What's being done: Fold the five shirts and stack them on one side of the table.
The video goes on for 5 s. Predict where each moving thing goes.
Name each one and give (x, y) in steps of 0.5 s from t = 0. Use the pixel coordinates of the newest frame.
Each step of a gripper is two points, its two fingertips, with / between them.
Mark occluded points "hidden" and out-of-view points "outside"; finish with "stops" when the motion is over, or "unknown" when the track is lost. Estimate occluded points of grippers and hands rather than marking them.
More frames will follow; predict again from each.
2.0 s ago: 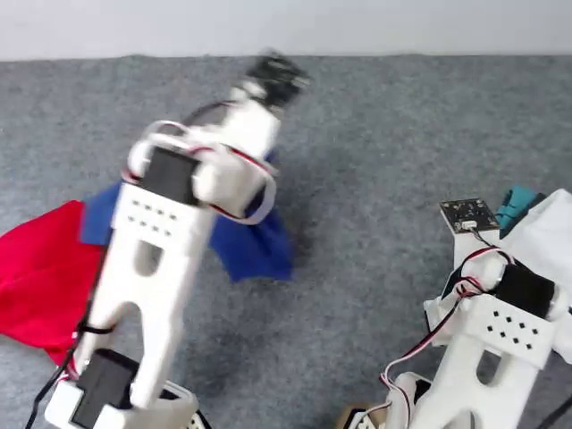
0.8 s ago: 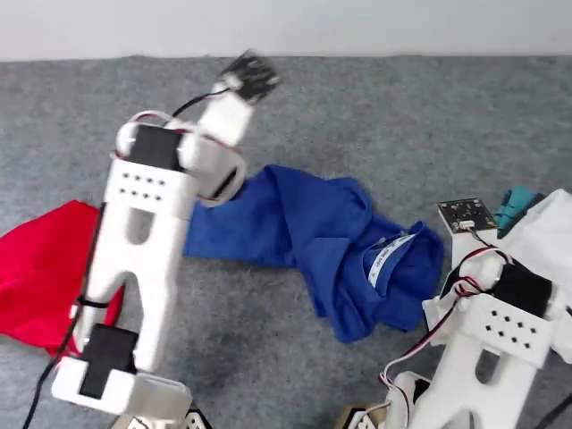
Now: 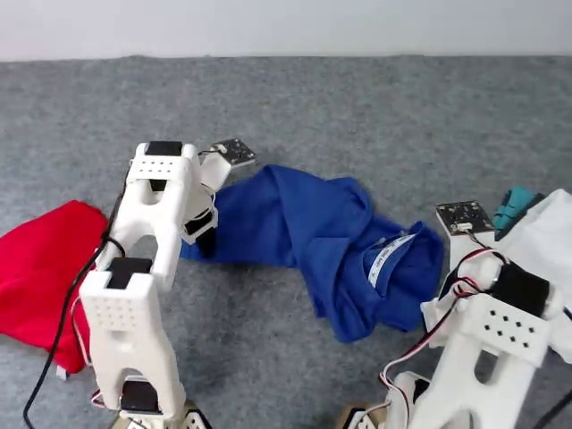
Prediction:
blue T-shirt: (317, 245) (317, 245) (317, 245) (312, 243) (302, 240) (298, 234) (298, 233) (298, 236) (298, 236) (298, 236) (290, 210)
left gripper: (208, 257)/(173, 241) (196, 249)/(161, 228) (196, 255)/(176, 241) (184, 226)/(177, 220) (167, 235)/(162, 229) (149, 239)/(144, 233) (146, 258)/(141, 252) (147, 267)/(142, 260) stops
right gripper: (448, 316)/(463, 318) (448, 316)/(463, 318) (449, 316)/(464, 317) (411, 306)/(432, 304) (332, 293)/(355, 282) (358, 231)/(384, 222) (371, 199)/(402, 189) (351, 272)/(377, 259) (353, 295)/(373, 283) (351, 282)/(360, 277) (375, 172)/(383, 168)

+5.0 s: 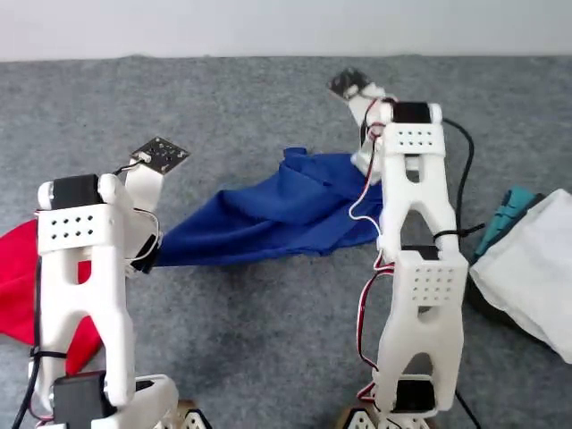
blue T-shirt: (290, 210) (286, 211) (286, 211) (281, 212) (280, 212) (283, 213) (283, 215) (291, 207) (305, 193) (306, 177) (326, 174)
left gripper: (147, 267)/(142, 261) (148, 273)/(143, 266) (148, 272)/(143, 265) (149, 281)/(143, 275) (149, 282)/(143, 276) (149, 282)/(143, 275) (150, 282)/(144, 276) (155, 259)/(149, 254) (163, 220)/(157, 216) (160, 144)/(152, 139) (107, 16)/(95, 7)
right gripper: (375, 172)/(383, 168) (368, 161)/(384, 156) (358, 206)/(387, 192) (349, 185)/(371, 177) (354, 208)/(378, 196) (371, 217)/(394, 206) (371, 229)/(384, 222) (382, 211)/(391, 206) (406, 171)/(415, 167) (442, 112)/(454, 108) (554, 40)/(568, 32)

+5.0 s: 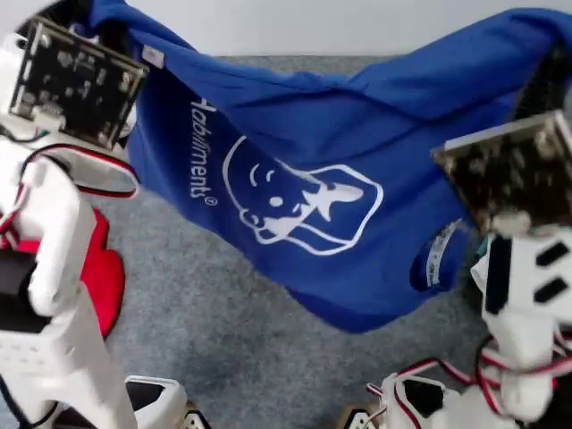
blue T-shirt: (326, 174) (326, 174) (331, 219) (331, 241) (331, 264) (331, 295) stops
left gripper: (107, 16)/(95, 7) (87, 64)/(73, 55) (75, 116)/(65, 107) (101, 147)/(92, 139) (127, 178)/(119, 170) (159, 280)/(153, 273) (143, 295)/(114, 268) (194, 317)/(168, 288) (217, 293)/(192, 273) (227, 291)/(206, 273) (226, 286)/(219, 280)
right gripper: (554, 40)/(568, 32) (568, 94)/(570, 80) (570, 143)/(570, 125) (547, 157)/(555, 146) (523, 172)/(538, 167) (447, 210)/(459, 206) stops

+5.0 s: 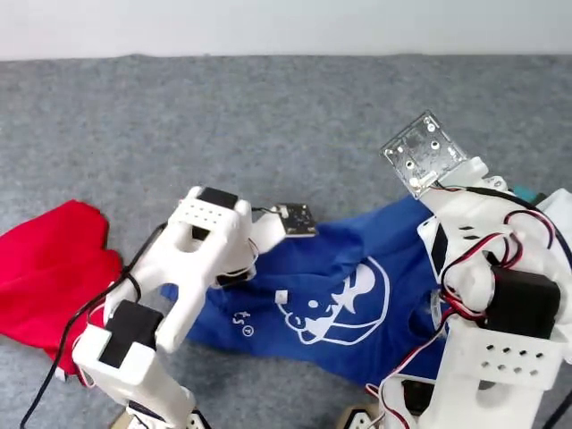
blue T-shirt: (329, 295) (332, 264) (335, 232) (330, 202) (324, 215) (317, 234) (316, 240) (308, 236) (301, 231) (302, 248) (304, 262)
left gripper: (226, 286)/(219, 280) (170, 212)/(162, 203) (113, 138)/(105, 127) (74, 120)/(65, 108) (48, 135)/(39, 121) (73, 141)/(64, 128) (137, 143)/(129, 132) (152, 151)/(145, 142) (168, 159)/(162, 152) (166, 202)/(160, 196) (162, 240)/(154, 233)
right gripper: (446, 211)/(458, 206) (487, 164)/(501, 159) (527, 118)/(544, 111) (569, 108)/(570, 94) (570, 165)/(570, 147) (533, 162)/(540, 148) (476, 112)/(491, 104) (446, 128)/(458, 122) (415, 144)/(425, 139) (418, 209)/(427, 204) (428, 259)/(438, 255)

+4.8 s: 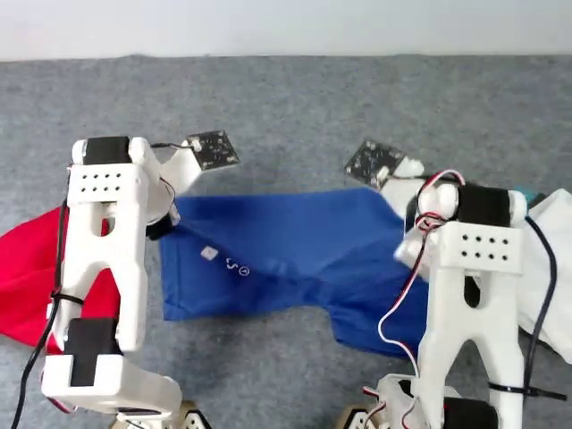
left gripper: (163, 232)/(156, 227) (162, 252)/(150, 243) (161, 272)/(143, 259) (161, 292)/(137, 275) (172, 280)/(145, 265) (184, 269)/(153, 255) (204, 270)/(176, 253) (227, 275)/(203, 254) (263, 289)/(244, 264) (347, 341)/(341, 310) (380, 361)/(378, 333)
right gripper: (425, 255)/(433, 250) (432, 266)/(444, 262) (439, 277)/(454, 273) (447, 288)/(465, 284) (429, 273)/(450, 266) (411, 258)/(435, 247) (427, 244)/(451, 236) (450, 230)/(473, 226) (469, 219)/(492, 219) outside outside

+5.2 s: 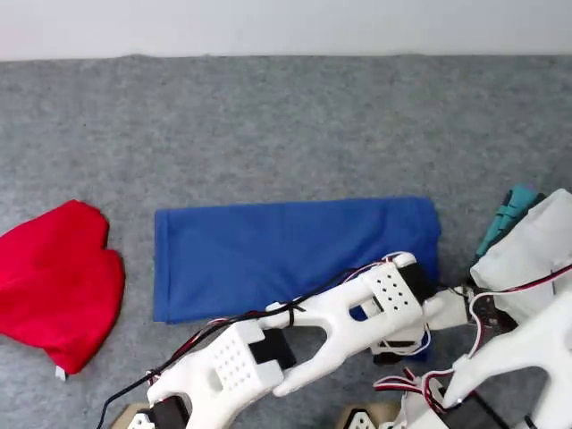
blue T-shirt: (307, 266) (303, 263) (298, 258) stops
left gripper: (380, 361)/(377, 335) (390, 328)/(388, 318) (371, 285)/(369, 277) (357, 252)/(354, 245) (347, 252)/(341, 242) (338, 259)/(329, 246) (329, 267)/(317, 250) (325, 244)/(307, 225) (241, 238)/(214, 225) (181, 258)/(143, 249) (184, 274)/(139, 265)

